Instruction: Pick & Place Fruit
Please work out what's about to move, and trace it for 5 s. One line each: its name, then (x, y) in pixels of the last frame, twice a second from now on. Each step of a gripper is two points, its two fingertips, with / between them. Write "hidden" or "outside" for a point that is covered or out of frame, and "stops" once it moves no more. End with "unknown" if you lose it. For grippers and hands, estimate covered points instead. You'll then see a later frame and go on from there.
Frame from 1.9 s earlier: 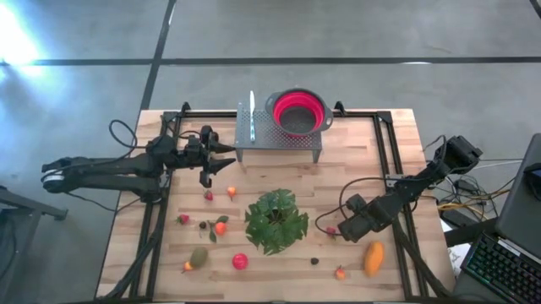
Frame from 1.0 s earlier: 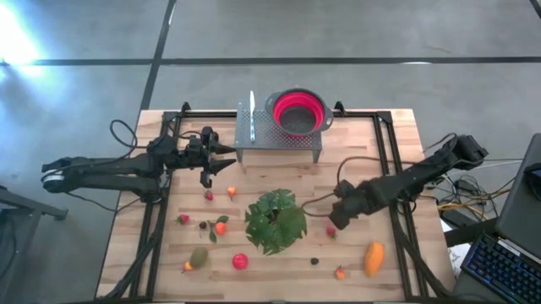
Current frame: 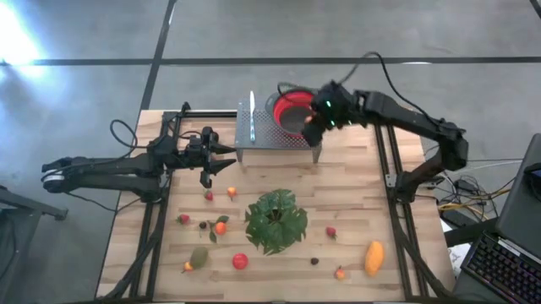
robot's right gripper: (305, 125)/(310, 120) (297, 112)/(301, 108) (295, 117)/(299, 113) (296, 118)/(300, 115) (295, 120)/(302, 113) (291, 110)/(299, 102) (297, 119)/(304, 110) (299, 168)/(302, 156) (309, 214)/(312, 199) (325, 237)/(330, 223) (338, 251)/(349, 240)

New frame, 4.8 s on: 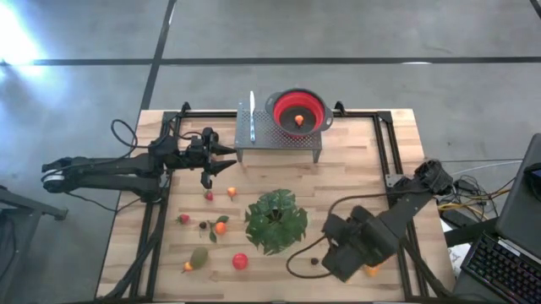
orange mango: (374, 258) hidden hidden hidden hidden hidden hidden hidden hidden hidden (355, 201)
robot's right gripper: (334, 246)/(342, 234) (344, 256)/(358, 248) (352, 252)/(368, 249) (354, 257)/(373, 255) (358, 258)/(378, 255) (362, 258)/(382, 255) (367, 258)/(386, 255) (368, 261)/(382, 258) (368, 261)/(382, 258) (371, 242)/(385, 239) (350, 197)/(362, 192)

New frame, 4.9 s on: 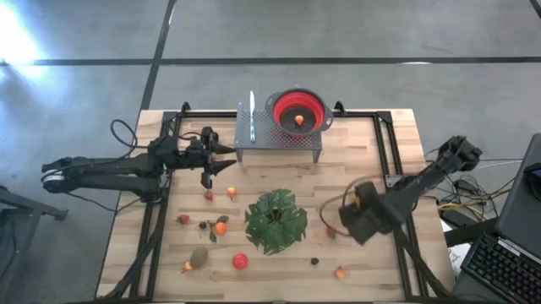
orange mango: (358, 209) (339, 166) (319, 122) (306, 98) (302, 103) (302, 108) stops
robot's right gripper: (354, 206)/(366, 203) (332, 158)/(343, 152) (311, 114)/(320, 107) (298, 102)/(307, 95) (297, 110)/(306, 102) (298, 112)/(308, 104) (299, 112)/(309, 102) (299, 131)/(305, 121) (311, 189)/(315, 176) (333, 216)/(343, 202) (333, 225)/(343, 214)

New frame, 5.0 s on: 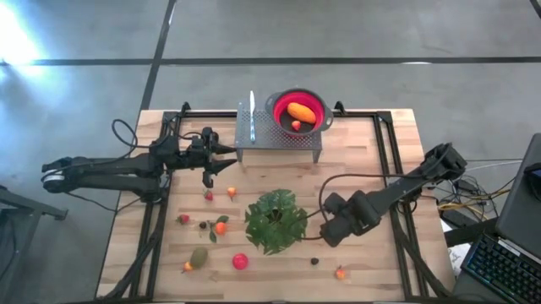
robot's right gripper: (333, 225)/(343, 214) (327, 232)/(338, 221) (326, 235)/(336, 224) (327, 234)/(336, 225) (332, 231)/(338, 224) (334, 229)/(339, 224) (330, 211)/(334, 206) (317, 177)/(320, 172) (305, 131)/(310, 125) (304, 112)/(310, 107) (302, 114)/(307, 109)

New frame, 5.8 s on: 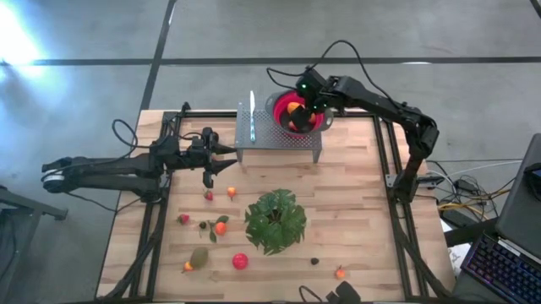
robot's right gripper: (299, 113)/(308, 106) (301, 122)/(308, 113) (306, 180)/(311, 167) (319, 221)/(325, 208) (318, 245)/(324, 230) (314, 261)/(317, 248) (310, 265)/(312, 252) (310, 270)/(311, 258) (314, 267)/(316, 256) stops

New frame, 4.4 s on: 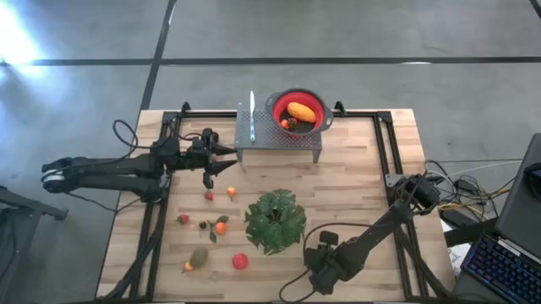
robot's right gripper: (314, 265)/(316, 258) (315, 265)/(315, 259) (325, 237)/(327, 231) (316, 184)/(318, 178) (313, 149)/(315, 143) (302, 118)/(305, 114) (301, 114)/(304, 110) (301, 114)/(305, 109) (300, 116)/(307, 109) (302, 114)/(310, 104) (312, 147)/(317, 136)

